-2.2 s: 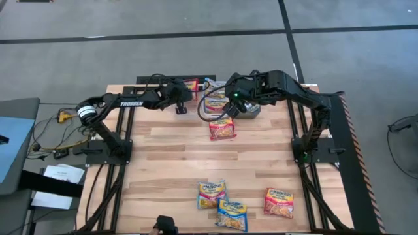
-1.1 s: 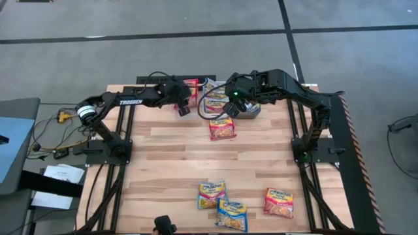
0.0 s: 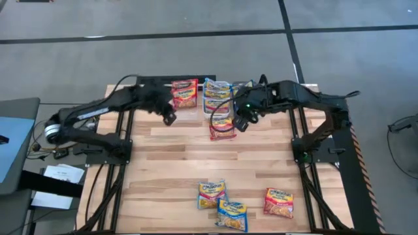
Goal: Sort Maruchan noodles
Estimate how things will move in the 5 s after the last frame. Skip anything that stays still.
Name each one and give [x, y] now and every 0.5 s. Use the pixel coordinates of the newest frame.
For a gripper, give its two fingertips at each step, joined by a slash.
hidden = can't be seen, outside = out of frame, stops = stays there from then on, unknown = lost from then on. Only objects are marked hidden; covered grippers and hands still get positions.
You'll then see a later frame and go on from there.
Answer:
dark blue ramen packet: [232, 215] [232, 215] [232, 215] [232, 215] [232, 216] [234, 217] [238, 211] [241, 205] [237, 184] [235, 134] [244, 99]
robot's left gripper: [173, 106]/[176, 110] [165, 121]/[167, 125] [160, 126]/[161, 130] [160, 127]/[161, 131] [160, 128]/[161, 132] [160, 128]/[161, 132] [160, 129]/[162, 133] [160, 129]/[162, 133] [159, 129]/[161, 133] [158, 124]/[160, 128] [156, 115]/[159, 119]
robot's right gripper: [236, 111]/[240, 106] [241, 135]/[245, 130] [246, 172]/[250, 165] [237, 208]/[240, 199] [232, 213]/[235, 203] [232, 214]/[235, 205] [233, 215]/[235, 209] [238, 210]/[238, 210] [238, 178]/[238, 178] [230, 124]/[230, 124] [249, 77]/[249, 77]

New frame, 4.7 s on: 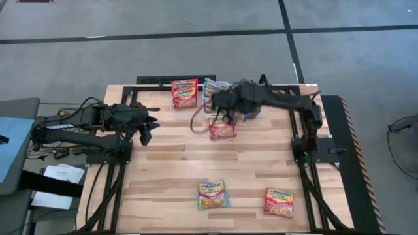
dark blue ramen packet: [238, 111] [248, 91] [247, 97] [247, 102] stops
robot's left gripper: [158, 120]/[160, 124] [155, 113]/[158, 117] [154, 110]/[157, 114] [152, 105]/[155, 109] [151, 104]/[154, 107] stops
robot's right gripper: [236, 102]/[236, 102] [251, 73]/[251, 73] [250, 82]/[250, 82] [247, 89]/[247, 89] [247, 89]/[247, 89] [248, 95]/[248, 95] [246, 102]/[246, 100] [246, 100]/[247, 96] [248, 93]/[250, 91] [246, 100]/[247, 98] [247, 99]/[249, 97]

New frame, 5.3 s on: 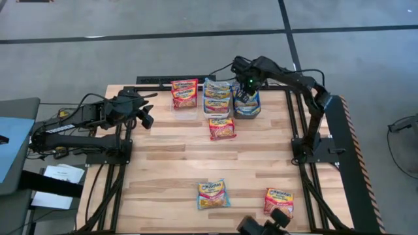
robot's left gripper: [149, 101]/[153, 105] [148, 101]/[151, 105] [148, 101]/[152, 104] [148, 101]/[152, 105] [152, 103]/[155, 107] [161, 116]/[163, 120] [162, 125]/[163, 129] stops
robot's right gripper: [251, 92]/[253, 90] [253, 99]/[255, 97] [258, 93]/[260, 91] [257, 102]/[259, 100] [250, 128]/[252, 125] [232, 155]/[234, 147] [216, 175]/[217, 166] [211, 189]/[211, 180] [213, 190]/[213, 182] [216, 193]/[216, 184] [218, 189]/[218, 188]

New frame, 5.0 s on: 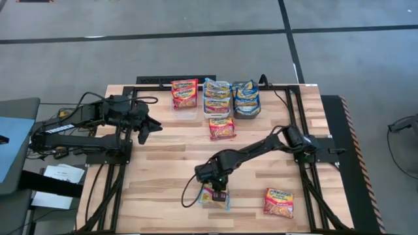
light blue and pink ramen packet: [215, 195] [217, 176] [216, 143] [216, 115] [217, 104] stops
robot's left gripper: [161, 124]/[162, 128] [161, 123]/[162, 127] [161, 122]/[162, 126] [160, 120]/[162, 124] [159, 116]/[161, 119] [157, 110]/[160, 113] stops
robot's right gripper: [218, 190]/[218, 188] [220, 175]/[220, 175] [218, 140]/[218, 139] [220, 104]/[220, 104] [220, 95]/[220, 95] [218, 97]/[218, 97] [217, 93]/[217, 93] [222, 101]/[222, 101] [225, 100]/[226, 98] [221, 97]/[222, 93] [206, 109]/[206, 104]

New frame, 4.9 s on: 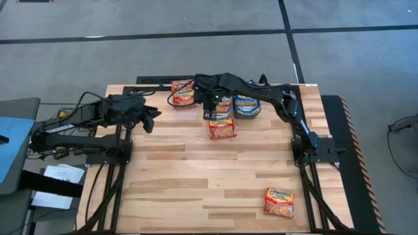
robot's right gripper: [206, 108]/[206, 103] [208, 111]/[209, 107] [211, 114]/[212, 110] [210, 111]/[211, 107] [219, 124]/[220, 120] [218, 134]/[219, 130] [225, 131]/[226, 126] [242, 121]/[244, 116] [272, 137]/[275, 133] [286, 166]/[289, 160] [284, 187]/[287, 179]

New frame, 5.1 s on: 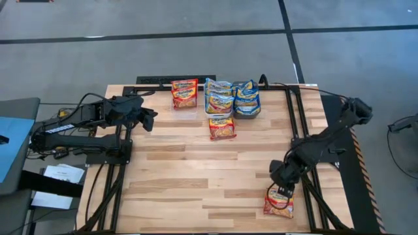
red ramen packet: [279, 203] [279, 203] [281, 208] [271, 197] [258, 181] [246, 160] [234, 134] [227, 110] [230, 110] [222, 124] [213, 137]
robot's left gripper: [154, 110]/[157, 113] [154, 110]/[157, 112] [154, 110]/[157, 112] [154, 110]/[157, 112] [154, 111]/[158, 113] [155, 114]/[159, 116] [170, 111]/[175, 111] [187, 112]/[192, 112] [199, 116]/[203, 117] [203, 120]/[206, 119] [200, 130]/[204, 130]
robot's right gripper: [284, 189]/[287, 181] [283, 200]/[284, 191] [283, 204]/[284, 195] [280, 197]/[280, 196] [268, 181]/[268, 181] [250, 160]/[250, 160] [240, 134]/[240, 134] [236, 107]/[236, 107] [236, 107]/[236, 107] [232, 130]/[232, 130] [221, 140]/[221, 140]

